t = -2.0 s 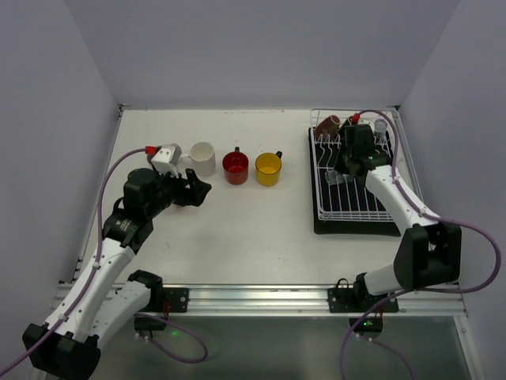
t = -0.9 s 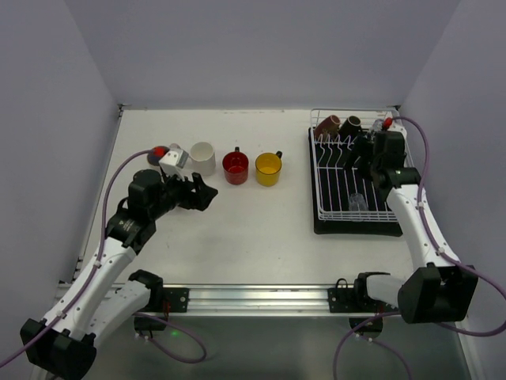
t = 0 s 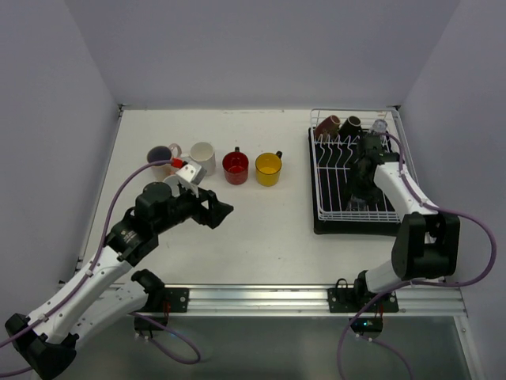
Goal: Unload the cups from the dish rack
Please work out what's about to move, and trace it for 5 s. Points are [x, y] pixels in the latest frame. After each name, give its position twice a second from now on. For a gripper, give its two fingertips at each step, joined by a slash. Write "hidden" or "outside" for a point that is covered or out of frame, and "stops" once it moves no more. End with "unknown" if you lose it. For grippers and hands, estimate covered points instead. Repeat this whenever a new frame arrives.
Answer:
clear glass tumbler: [357, 203] [346, 183] [287, 185] [273, 189] [258, 190] [244, 188] [224, 188] hidden [206, 196] stops
robot's left gripper: [214, 195]/[232, 207] [228, 198]/[242, 210] [260, 212]/[264, 219] [268, 205]/[273, 209] [266, 198]/[267, 199] [248, 195]/[249, 195] [222, 197]/[222, 197] [216, 200]/[216, 200] [207, 202]/[215, 204] [204, 182]/[221, 187] [211, 179]/[227, 190]
robot's right gripper: [350, 199]/[364, 203] [344, 169]/[356, 176] [287, 175]/[292, 181] [275, 180]/[278, 185] [264, 184]/[267, 188] [257, 188]/[267, 194] [270, 197]/[290, 200] [278, 207]/[301, 208] [275, 212]/[299, 210] [284, 195]/[309, 195] [321, 143]/[344, 150]

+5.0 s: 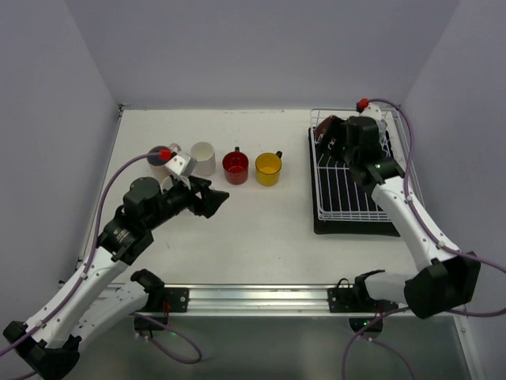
small reddish-brown cup: [327, 127] [327, 127] [327, 127] [327, 127] [327, 125] [325, 119] [303, 147] [272, 189] [265, 191] [251, 177] hidden
robot's left gripper: [211, 182]/[228, 193] [214, 192]/[229, 206] [218, 194]/[232, 209] [218, 194]/[233, 209] [217, 193]/[232, 208] [217, 193]/[232, 207] [239, 191]/[251, 201] [264, 199]/[269, 206] [268, 197]/[268, 198] [255, 185]/[256, 186] [237, 211]/[239, 212]
robot's right gripper: [322, 140]/[345, 148] [326, 116]/[345, 126] [322, 115]/[339, 125] [322, 116]/[337, 125] [323, 117]/[336, 124] [332, 97]/[346, 103] [303, 139]/[314, 143] [280, 182]/[285, 183] [274, 187]/[277, 189] [287, 191]/[301, 194] [300, 196]/[318, 199]

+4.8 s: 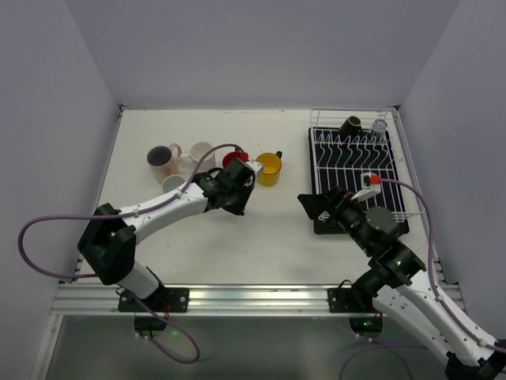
small dark olive-brown cup: [349, 127] [349, 127] [349, 127] [349, 127] [349, 127] [349, 127] [349, 127] [352, 120] [322, 155] [291, 194] [280, 196]
robot's left gripper: [241, 209]/[242, 210] [237, 210]/[239, 212] [232, 201]/[249, 212] [213, 165]/[239, 182] [203, 193]/[227, 209] [204, 191]/[227, 208] [203, 189]/[227, 205] [205, 189]/[228, 204] [233, 192]/[250, 205] [270, 199]/[276, 205] [279, 199]/[280, 200]
robot's right gripper: [300, 195]/[317, 198] [300, 197]/[318, 200] [301, 194]/[321, 196] [342, 146]/[364, 155] [344, 119]/[364, 128] [342, 120]/[360, 129] [346, 121]/[359, 127] [352, 109]/[365, 115] [323, 147]/[334, 151] [296, 189]/[301, 190] [286, 192]/[289, 193]

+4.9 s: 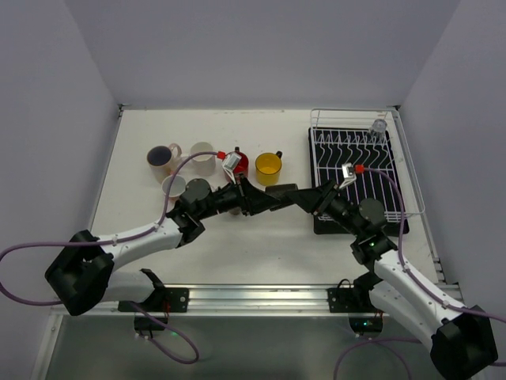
small dark olive-brown cup: [281, 196] [272, 190] [267, 190] [270, 197] hidden hidden [266, 200] stops
robot's left gripper: [278, 199]/[280, 201] [274, 198]/[274, 198] [272, 192]/[272, 192] [274, 205]/[274, 206] [266, 205]/[271, 209] [258, 191]/[274, 203] [206, 172]/[234, 187] [187, 197]/[214, 213] [189, 197]/[215, 214] [188, 196]/[214, 212] [186, 194]/[214, 209]
robot's right gripper: [287, 193]/[289, 194] [282, 197]/[289, 199] [303, 191]/[319, 194] [323, 193]/[341, 197] [324, 194]/[344, 198] [327, 187]/[348, 193] [355, 157]/[371, 164] [370, 124]/[386, 134] [368, 111]/[385, 118] [373, 122]/[389, 128] [375, 118]/[386, 122]

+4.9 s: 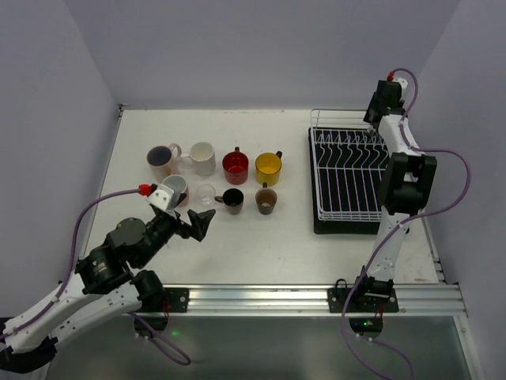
clear glass tumbler: [377, 127] [378, 120] [367, 124] [341, 150] [313, 179] [295, 192] [260, 202] hidden hidden hidden [225, 236]
robot's left gripper: [187, 195]/[214, 209] [187, 192]/[214, 207] [198, 193]/[223, 209] [256, 190]/[271, 206] [287, 189]/[296, 200] [298, 194]/[299, 197] [266, 200]/[268, 202] [233, 234]/[236, 235] [232, 238]/[235, 240] [225, 227]/[242, 237] [201, 164]/[231, 178]
robot's right gripper: [374, 118]/[386, 122] [376, 118]/[387, 122] [377, 102]/[389, 109] [331, 153]/[337, 157] [318, 179]/[320, 179] [302, 188]/[303, 187] [297, 192]/[304, 192] [308, 193]/[324, 193] [313, 191]/[332, 190] [312, 189]/[332, 188] [341, 184]/[362, 180]

